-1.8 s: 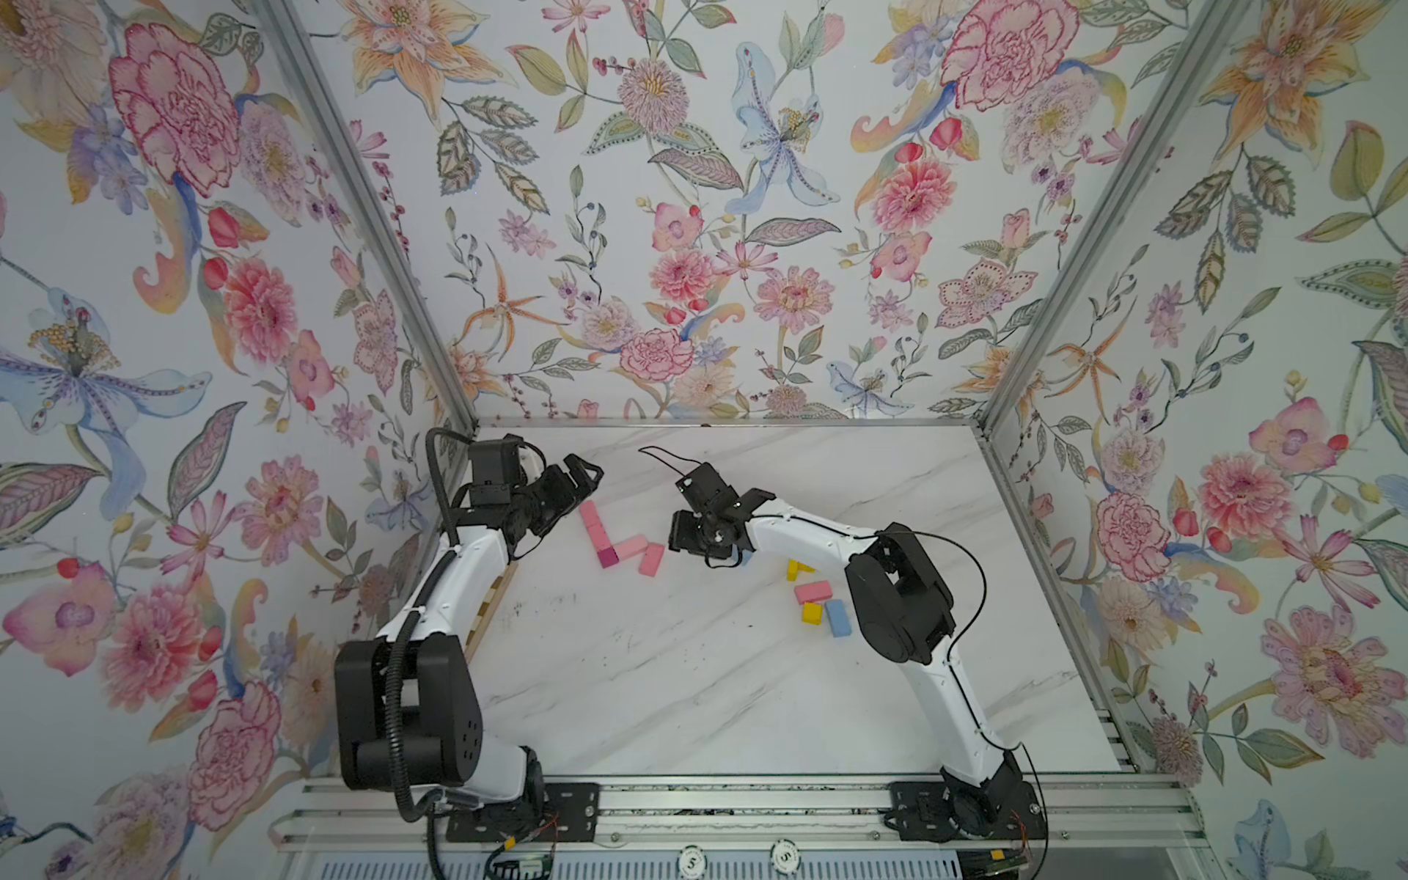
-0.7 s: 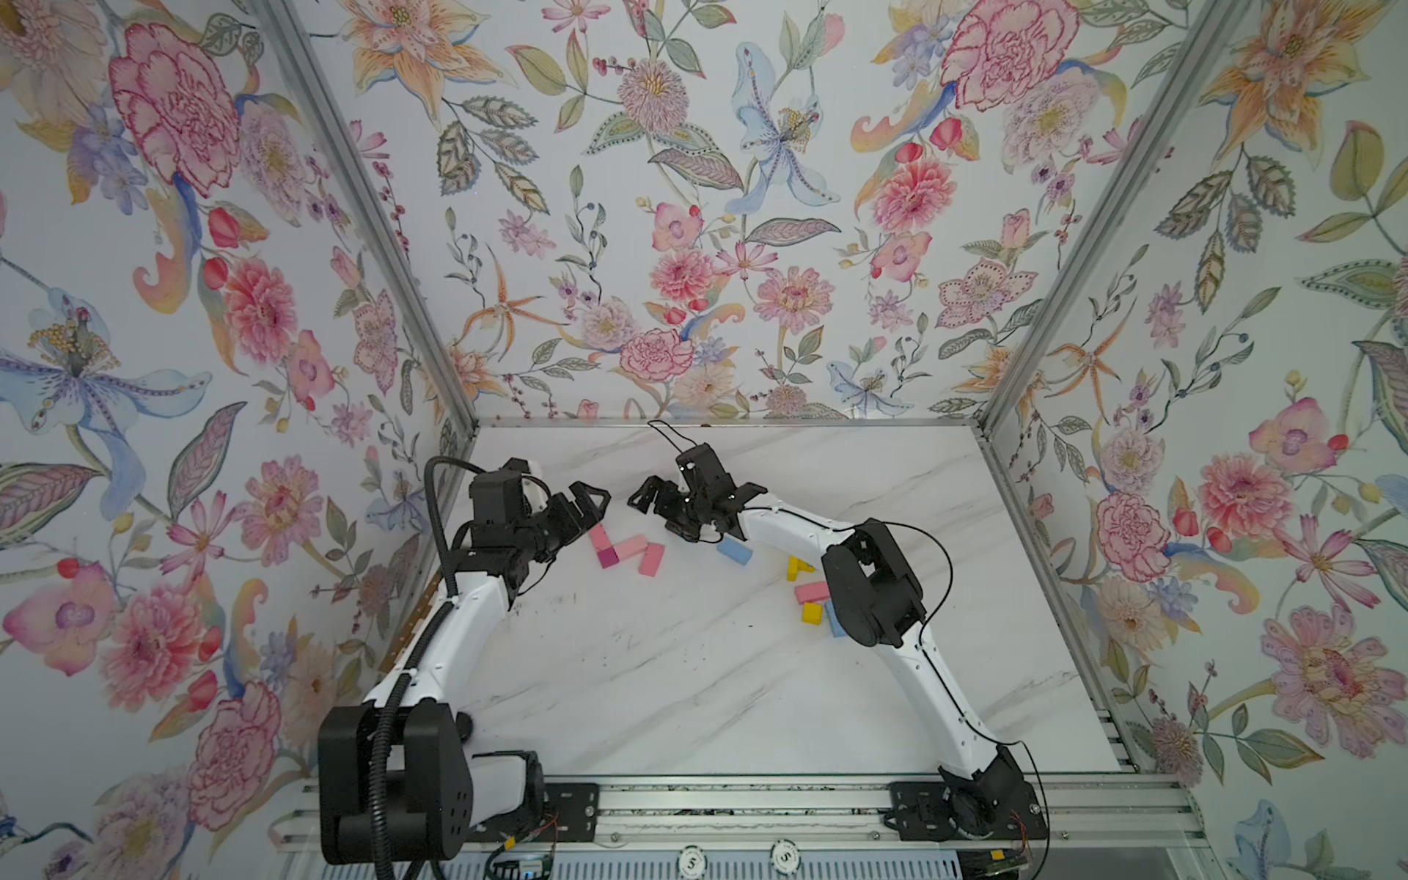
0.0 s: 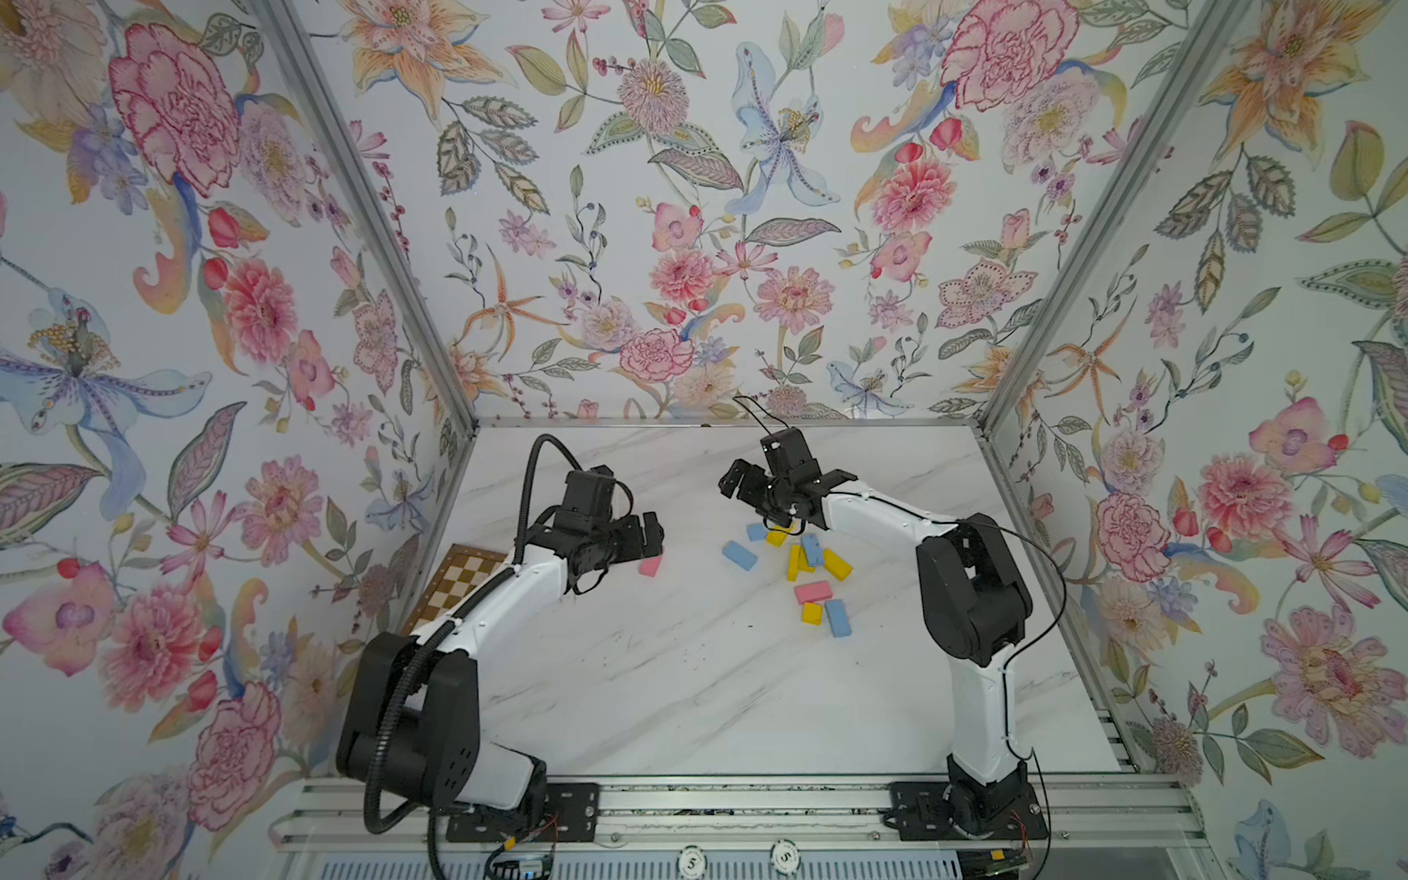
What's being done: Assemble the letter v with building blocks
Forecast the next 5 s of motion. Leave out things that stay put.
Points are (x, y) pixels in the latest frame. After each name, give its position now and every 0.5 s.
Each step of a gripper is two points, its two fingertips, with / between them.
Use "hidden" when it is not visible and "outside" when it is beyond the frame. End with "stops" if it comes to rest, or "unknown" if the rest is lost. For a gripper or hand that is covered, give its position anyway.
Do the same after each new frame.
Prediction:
pink rectangular block: (651, 559) (651, 562) (651, 563) (651, 563) hidden (691, 579) (689, 582) hidden hidden (658, 535) (658, 535)
robot's left gripper: (611, 543)/(661, 533) (640, 556)/(681, 560) (643, 557)/(674, 561) (661, 561)/(678, 565) (689, 562)/(714, 581) (692, 555)/(712, 573) (696, 571)/(707, 582) (697, 533)/(704, 547) (677, 511)/(684, 524) (671, 515)/(678, 527) (669, 520)/(677, 531)
robot's right gripper: (719, 483)/(759, 505) (786, 477)/(825, 502) (789, 483)/(829, 508) (792, 482)/(831, 507) (807, 480)/(845, 506) (817, 482)/(855, 510) (817, 482)/(855, 510) (807, 486)/(845, 513) (781, 483)/(824, 503) (740, 509)/(788, 514) (727, 518)/(775, 520)

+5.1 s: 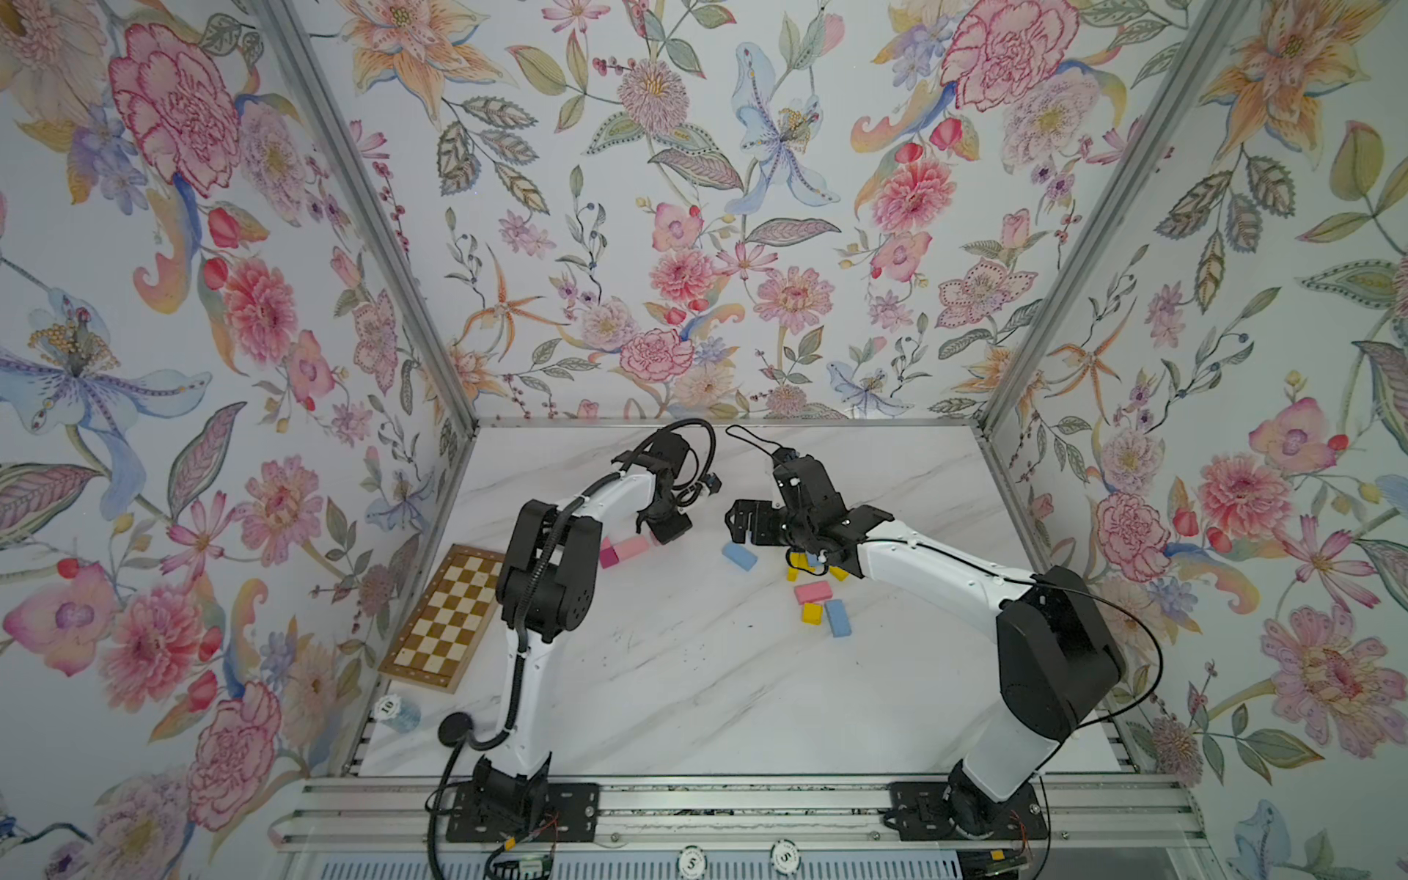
robot's left gripper: (669, 523)/(676, 535) (668, 524)/(676, 535) (666, 523)/(674, 534) (666, 523)/(674, 534) (665, 523)/(673, 535) (662, 525)/(670, 537) (662, 526)/(670, 537) (661, 526)/(669, 538) (661, 526)/(669, 538) (666, 490)/(686, 513) (663, 445)/(701, 475)
robot's right gripper: (727, 517)/(775, 520) (727, 516)/(775, 519) (726, 514)/(774, 516) (725, 511)/(774, 513) (725, 511)/(774, 513) (726, 511)/(774, 513) (726, 511)/(774, 513) (726, 510)/(774, 513) (726, 511)/(774, 513) (767, 485)/(815, 493) (804, 477)/(853, 487)

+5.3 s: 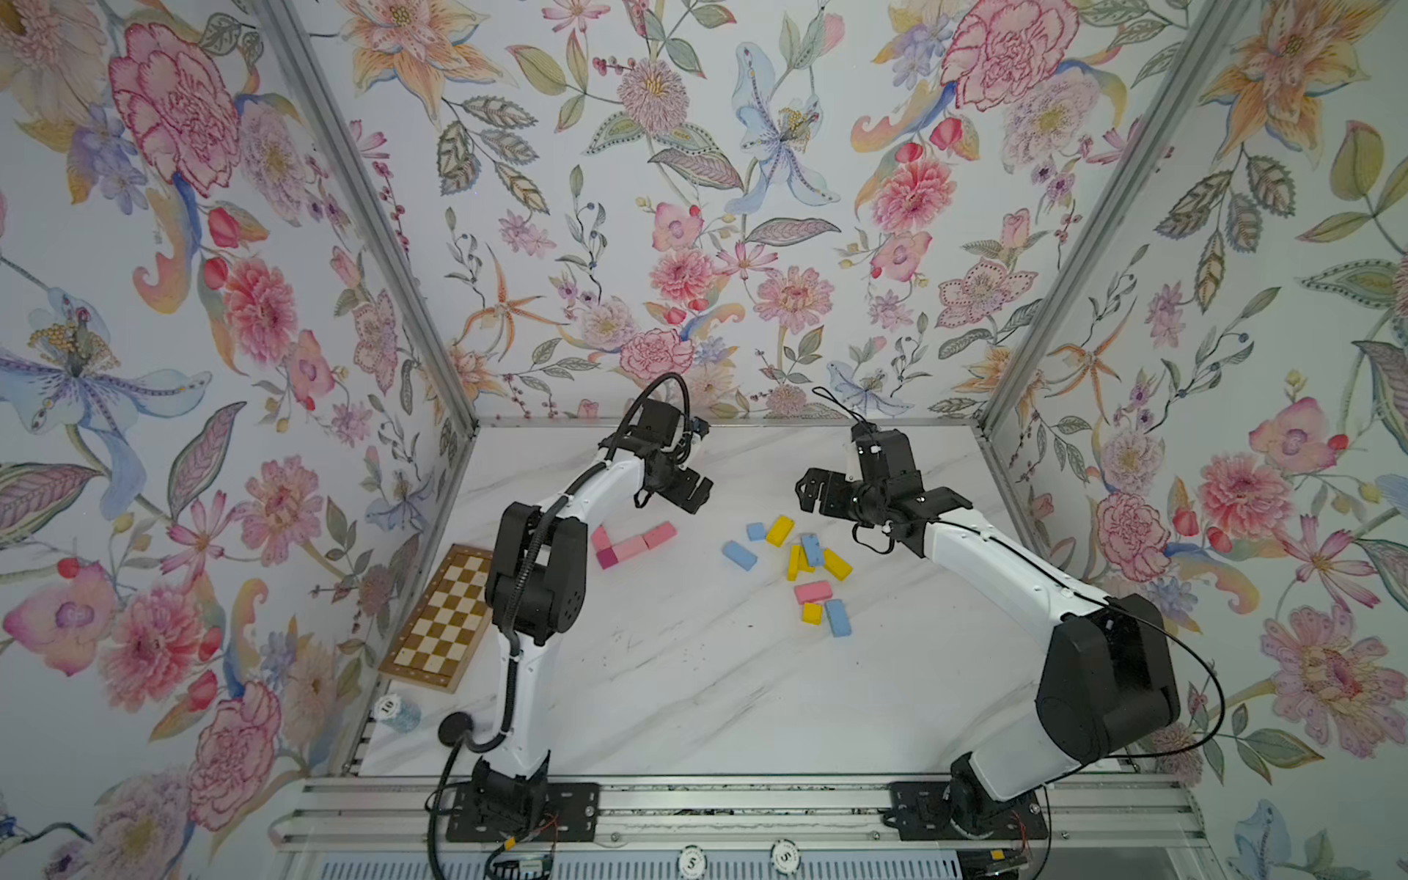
robot's left gripper: (670, 474)/(708, 498) (683, 499)/(720, 521) (688, 520)/(723, 542) (684, 523)/(718, 546) (685, 526)/(718, 551) (685, 530)/(717, 557) (692, 505)/(731, 529) (591, 512)/(640, 503) (581, 571)/(617, 542) stops
robot's right gripper: (798, 486)/(847, 496) (798, 491)/(846, 501) (795, 490)/(843, 500) (792, 492)/(840, 501) (791, 492)/(838, 502) (791, 492)/(838, 502) (791, 494)/(838, 504) (790, 495)/(839, 504) (786, 498)/(834, 505) (723, 527)/(771, 518) (720, 525)/(769, 516)

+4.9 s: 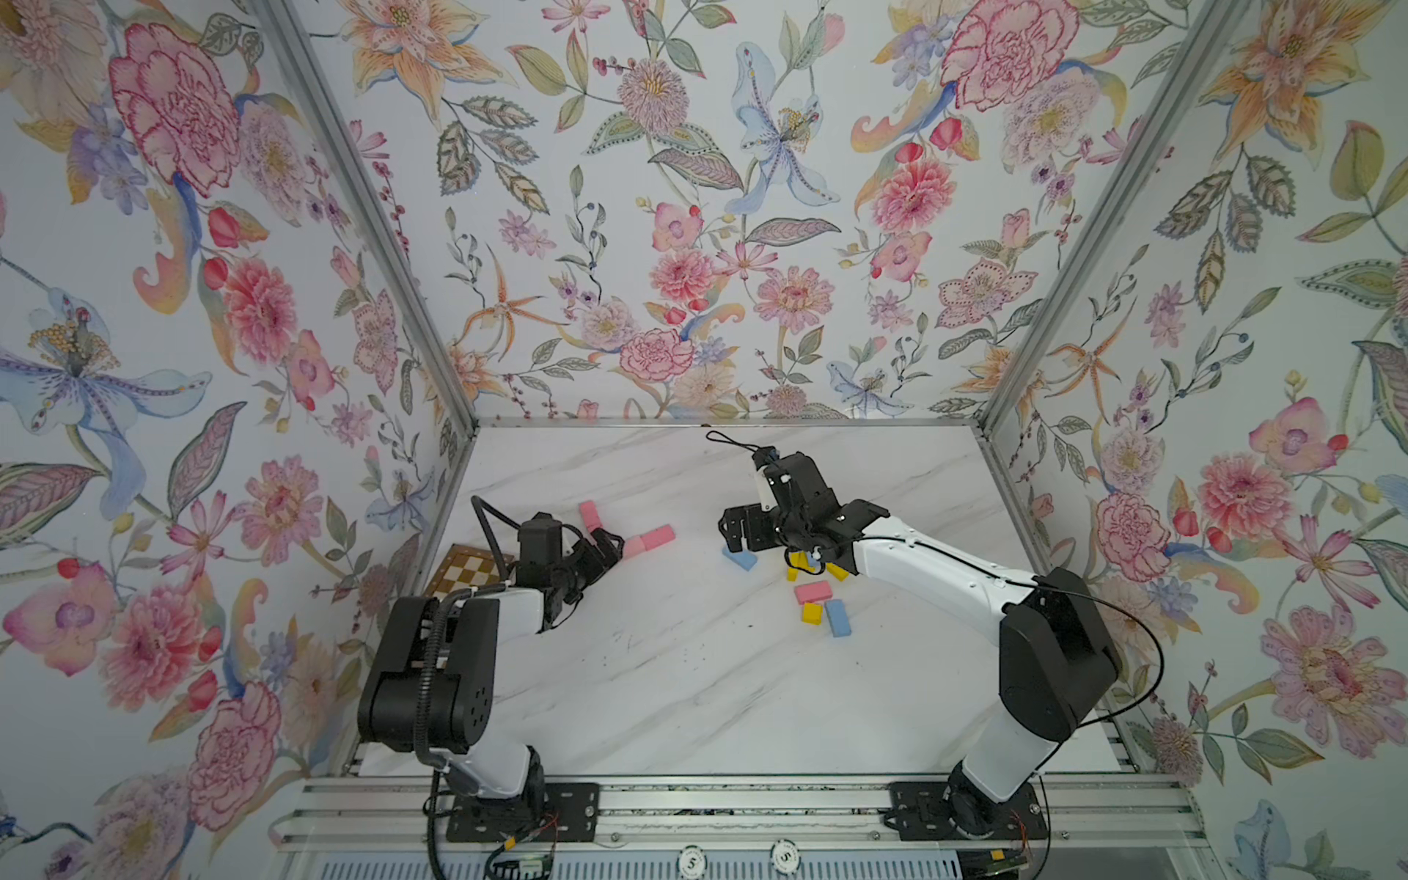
blue rectangular block: (739, 554) (739, 554) (739, 554) (739, 554) (739, 554) (739, 554) (739, 554) (739, 554) hidden hidden (715, 521)
robot's left gripper: (590, 572)/(622, 541) (593, 569)/(625, 539) (598, 565)/(630, 536) (600, 564)/(632, 535) (602, 563)/(635, 534) (595, 562)/(631, 534) (590, 520)/(644, 509) (559, 518)/(616, 506) (587, 559)/(638, 542) (601, 564)/(649, 544) (644, 545)/(689, 530)
robot's right gripper: (720, 525)/(769, 516) (719, 527)/(768, 517) (720, 527)/(768, 517) (720, 527)/(769, 517) (721, 526)/(769, 517) (729, 525)/(778, 516) (743, 548)/(780, 535) (736, 562)/(763, 549) (728, 548)/(739, 542) (708, 529)/(726, 517) (745, 483)/(791, 470)

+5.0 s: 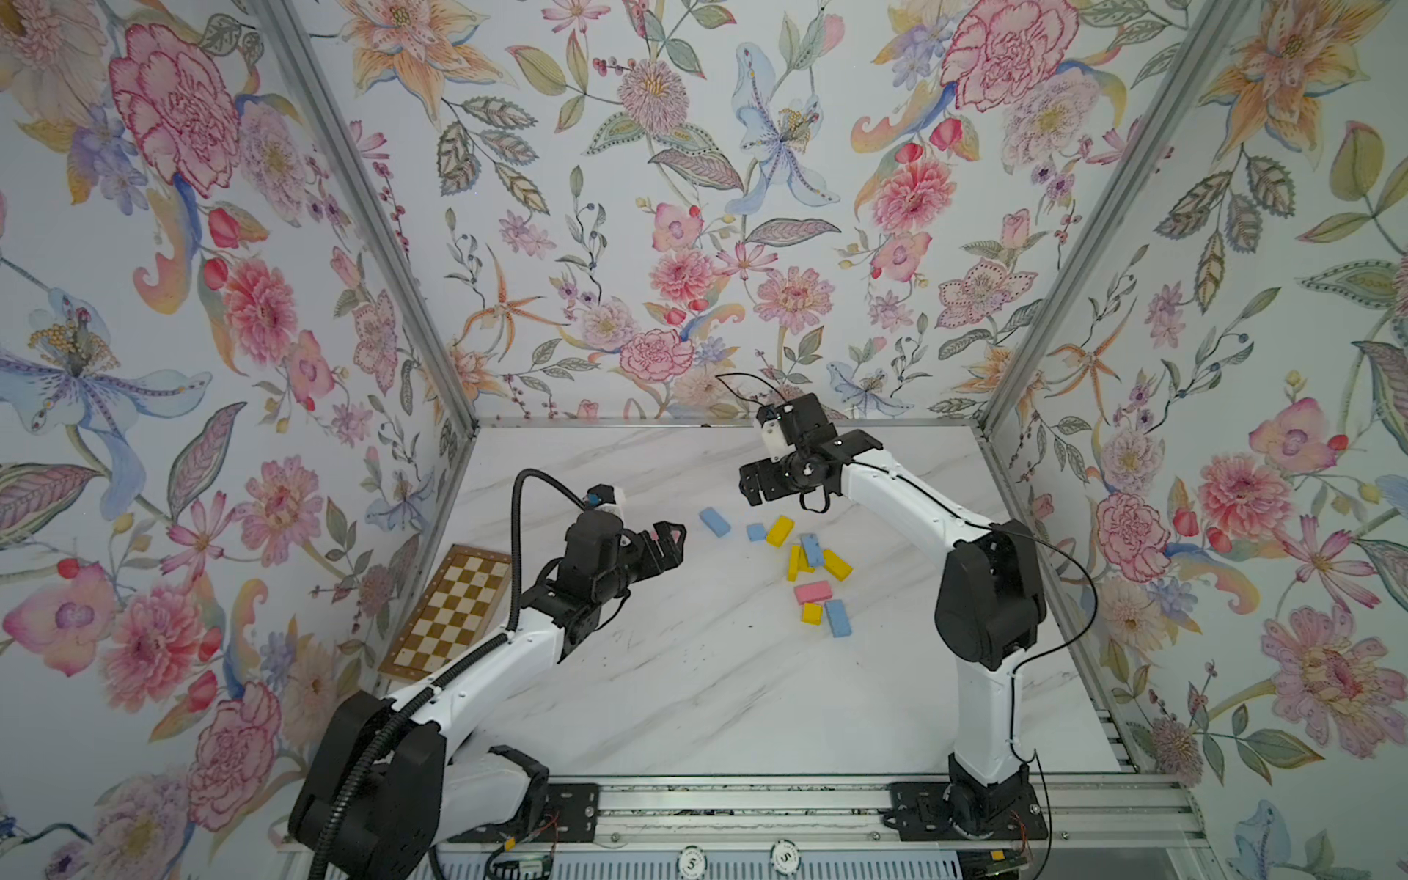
small blue cube: (755, 530) (755, 530) (755, 535) (755, 539) (755, 541) (755, 541) hidden hidden hidden (827, 592) (827, 592)
blue rectangular block: (812, 550) (812, 550) hidden hidden hidden (880, 568) stops
yellow rectangular block: (779, 530) (779, 530) (797, 538) (815, 547) stops
yellow rectangular block: (794, 561) (794, 561) (799, 568) (803, 576) (805, 579) (805, 579) (805, 579) (810, 588) (816, 600) stops
yellow rectangular block: (836, 565) (836, 565) (859, 573) (882, 580) (904, 583) (909, 583) hidden hidden hidden (909, 583) (909, 583)
yellow rectangular block: (803, 559) (803, 559) (830, 569) (858, 579) (877, 583) stops
pink rectangular block: (812, 592) (812, 592) (813, 593) (814, 594) (814, 594) (814, 594) (814, 594) (817, 604) (822, 617) stops
small yellow cube: (812, 612) (812, 612) (812, 612) (812, 612) (812, 612) (812, 612) (812, 612) (818, 623) (825, 637) (832, 649) (832, 649)
blue rectangular block: (838, 616) (838, 616) (838, 616) (838, 616) (838, 616) (838, 616) (838, 616) (844, 626) (852, 639) (858, 649) (858, 649)
robot's left gripper: (641, 546)/(685, 530) (674, 549)/(717, 536) (676, 556)/(718, 543) (689, 559)/(732, 547) (711, 552)/(754, 542) (704, 552)/(746, 542) (691, 562)/(733, 551) (691, 562)/(733, 550) (697, 565)/(738, 553) (697, 561)/(737, 548) (725, 557)/(765, 547)
robot's right gripper: (741, 489)/(785, 476) (755, 514)/(801, 504) (763, 525)/(809, 515) (813, 555)/(857, 548) (853, 550)/(890, 552) (762, 529)/(792, 526) (737, 540)/(766, 536) (777, 562)/(793, 560) (820, 594)/(840, 591) (780, 557)/(813, 552) (866, 559)/(910, 565)

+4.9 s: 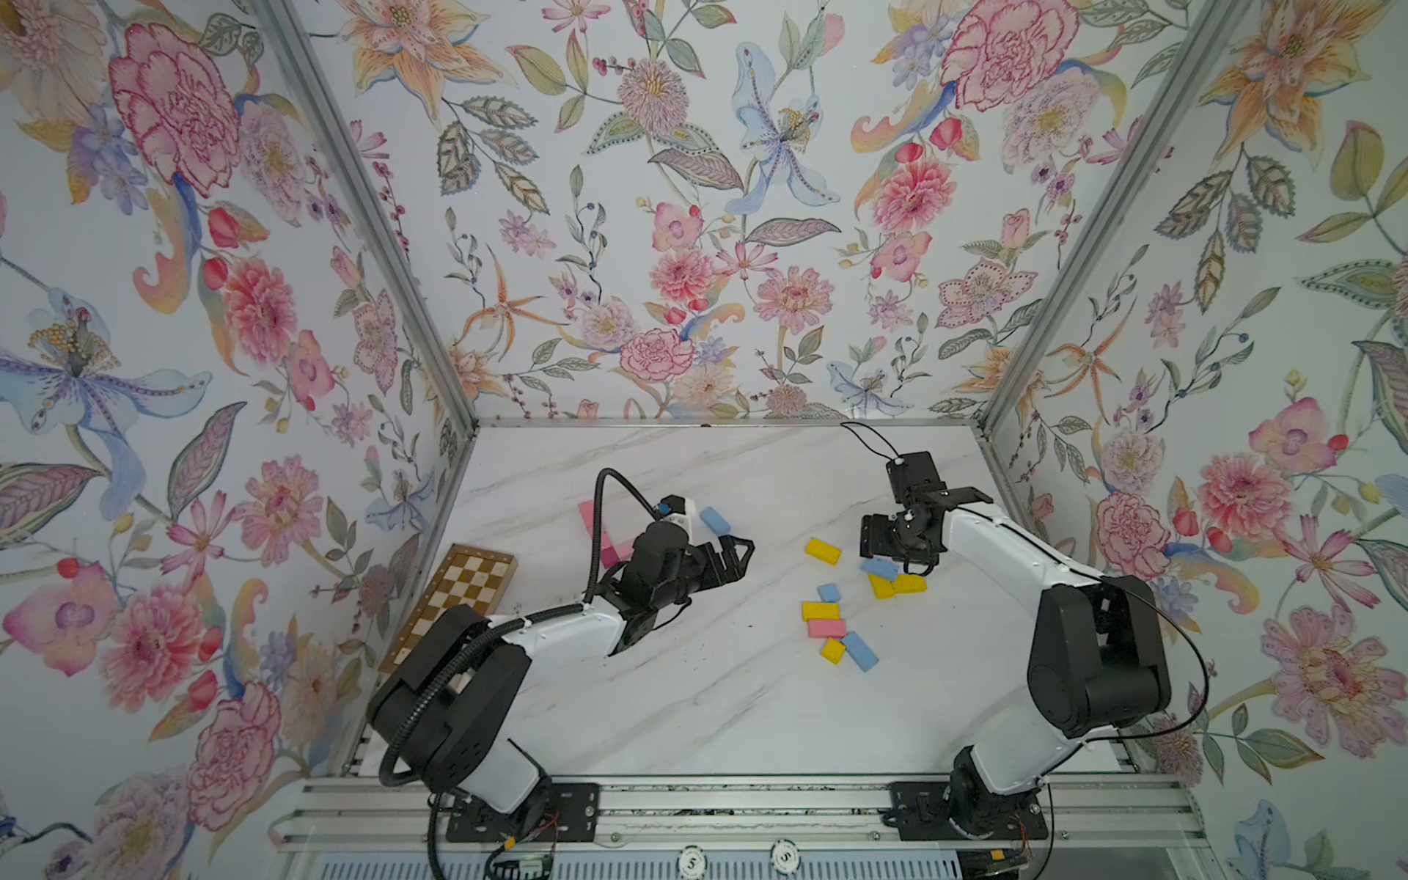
blue rectangular block: (880, 568) hidden (884, 607) (886, 612) (885, 615) (884, 616) (884, 616) hidden hidden hidden hidden
robot's left gripper: (713, 558)/(754, 547) (744, 563)/(785, 554) (746, 562)/(786, 553) (745, 561)/(785, 552) (750, 559)/(789, 551) (748, 564)/(787, 556) (734, 553)/(771, 543) (674, 553)/(706, 531) (661, 565)/(693, 541) (660, 578)/(691, 553) (662, 577)/(691, 551)
robot's right gripper: (861, 547)/(904, 553) (861, 576)/(907, 581) (863, 566)/(889, 566) (863, 561)/(897, 561) (866, 606)/(900, 621) (875, 605)/(900, 620) (869, 591)/(882, 594) (772, 539)/(782, 533) (738, 562)/(753, 549) stops

